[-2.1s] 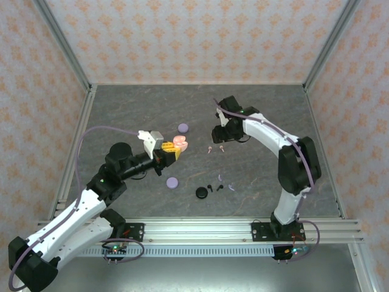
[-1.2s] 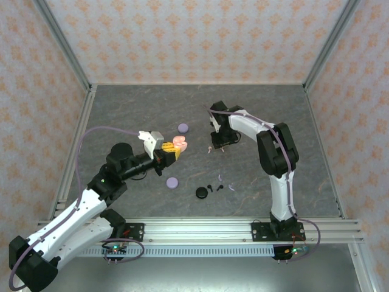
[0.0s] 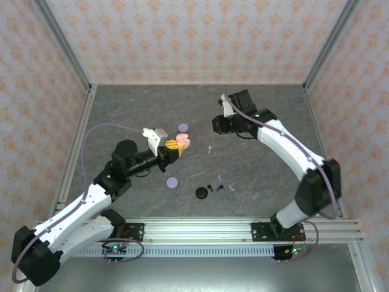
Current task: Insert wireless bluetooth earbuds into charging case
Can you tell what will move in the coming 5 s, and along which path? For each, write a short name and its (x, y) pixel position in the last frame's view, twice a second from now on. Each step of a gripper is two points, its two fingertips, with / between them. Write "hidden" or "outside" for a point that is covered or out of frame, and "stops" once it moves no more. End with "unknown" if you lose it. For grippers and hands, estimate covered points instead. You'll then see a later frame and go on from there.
pink charging case: (183, 141) (186, 139) (189, 136) (190, 134) (190, 134) (189, 133) (184, 134) (175, 136) (172, 139) stops
pink earbud: hidden hidden hidden hidden hidden (191, 132) (186, 132) (177, 135) (174, 138) stops
robot's left gripper: (181, 144)/(183, 146) (187, 139)/(189, 141) (189, 137)/(191, 139) (189, 137)/(191, 139) (190, 137)/(191, 139) (190, 136)/(191, 138) (183, 135)/(185, 137) (173, 141)/(175, 143) (170, 142)/(172, 144) stops
robot's right gripper: (212, 128)/(216, 127) (195, 127)/(198, 126) (192, 130)/(195, 128) (190, 132)/(193, 130) (191, 132)/(194, 131) (189, 134)/(196, 131) (210, 124)/(220, 121) (211, 147)/(220, 144) (204, 149)/(211, 146) (206, 151)/(211, 149) (207, 152)/(212, 150)

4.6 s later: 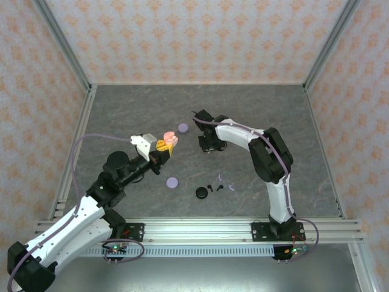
pink charging case: (171, 139) (172, 140) (173, 141) (177, 140) (186, 140) (192, 140) (193, 140) (193, 140) (193, 139) (193, 138) (192, 136)
pink earbud: (173, 138) (173, 139) (175, 139) (179, 139) (188, 139) (194, 139) hidden hidden hidden hidden (194, 135)
pink earbud: (210, 150) hidden hidden hidden hidden (196, 131) (194, 134) stops
robot's left gripper: (169, 143)/(171, 144) (170, 143)/(172, 145) (171, 144)/(173, 146) (175, 143)/(177, 144) (185, 142)/(187, 144) (193, 144)/(194, 146) (194, 143)/(195, 145) (194, 143)/(195, 145) (194, 143)/(195, 145) (194, 143)/(195, 144) (191, 138)/(192, 140)
robot's right gripper: (206, 151)/(211, 149) (208, 152)/(212, 150) (209, 151)/(212, 150) (209, 140)/(211, 139) (203, 132)/(205, 130) (195, 136)/(197, 134) (193, 138)/(195, 136) (193, 139)/(194, 137) (192, 141)/(195, 137) (194, 132)/(201, 124) (199, 129)/(209, 118)

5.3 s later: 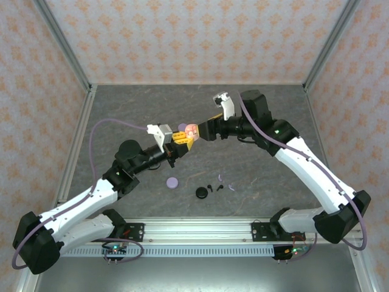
pink charging case: (192, 133) (191, 133) (191, 133) (193, 135) (190, 140) (185, 147) stops
black charging case: (201, 193) (201, 193) (201, 193) (201, 193) (201, 193) (201, 193) (201, 193) (201, 193) (201, 193) (203, 193) (209, 194)
robot's left gripper: (191, 136)/(192, 138) (191, 136)/(192, 138) (191, 136)/(193, 138) (192, 136)/(193, 139) (185, 139)/(187, 140) (184, 148)/(186, 148) (183, 146)/(189, 146) (177, 138)/(188, 140) (163, 131)/(178, 133) (160, 133)/(176, 134) (160, 133)/(176, 134)
robot's right gripper: (197, 133)/(207, 123) (194, 135)/(203, 124) (189, 136)/(193, 128) (195, 137)/(199, 127) (207, 127)/(222, 119) (214, 135)/(234, 125) (218, 138)/(239, 129) (212, 166)/(228, 156) (195, 191)/(209, 178) (196, 192)/(210, 178) (204, 196)/(219, 183)

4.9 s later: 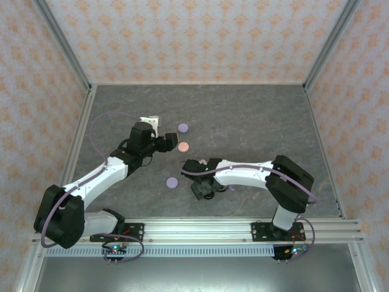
robot's left gripper: (160, 133)/(176, 134) (160, 133)/(176, 134) (160, 133)/(176, 135) (160, 133)/(176, 135) (160, 133)/(177, 135) (160, 133)/(177, 135) (160, 135)/(176, 137) (170, 132)/(182, 137) (185, 141)/(192, 148) (195, 147)/(199, 151) (199, 150)/(200, 152)
robot's right gripper: (203, 196)/(217, 182) (208, 198)/(224, 186) (211, 200)/(223, 192) (209, 201)/(220, 194) (208, 200)/(219, 193) (208, 199)/(217, 193) (205, 178)/(213, 171) (201, 159)/(205, 148) (198, 155)/(200, 145) stops

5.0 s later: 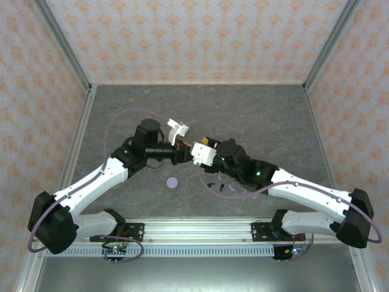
black charging case: hidden (198, 146) (196, 144) (195, 143) (195, 142) (195, 142) (192, 142) (188, 147) stops
robot's left gripper: (199, 150)/(200, 152) (195, 147)/(196, 149) (192, 144)/(193, 146) (193, 144)/(194, 146) (193, 144)/(194, 146) (194, 146)/(195, 147) (191, 147)/(192, 148) (186, 150)/(188, 152) stops
robot's right gripper: (197, 157)/(200, 145) (203, 163)/(210, 138) (206, 153)/(219, 132) (201, 145)/(214, 126) (199, 141)/(213, 123) (198, 136)/(212, 120) (214, 134)/(229, 124) (221, 173)/(230, 171) (207, 185)/(216, 182) (202, 184)/(210, 180) (205, 191)/(212, 188)

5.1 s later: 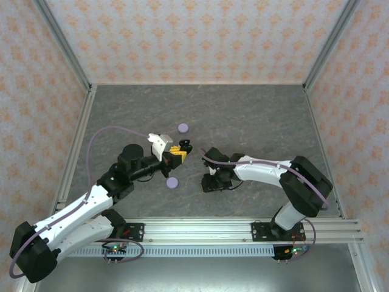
black charging case: (185, 147) (185, 147) (185, 147) (185, 147) (185, 146) (188, 142) (192, 139) stops
robot's left gripper: (184, 150)/(186, 152) (184, 150)/(186, 152) (184, 151)/(185, 152) (184, 151)/(185, 153) (183, 150)/(185, 152) (186, 145)/(188, 147) (191, 143)/(192, 145) stops
robot's right gripper: (205, 192)/(212, 190) (205, 183)/(211, 180) (205, 187)/(210, 184) (207, 187)/(210, 185) (207, 171)/(211, 169) (205, 136)/(208, 134) (192, 136)/(194, 133) (189, 137)/(191, 135) (189, 137)/(192, 134) (188, 137)/(191, 135) (188, 141)/(191, 137)

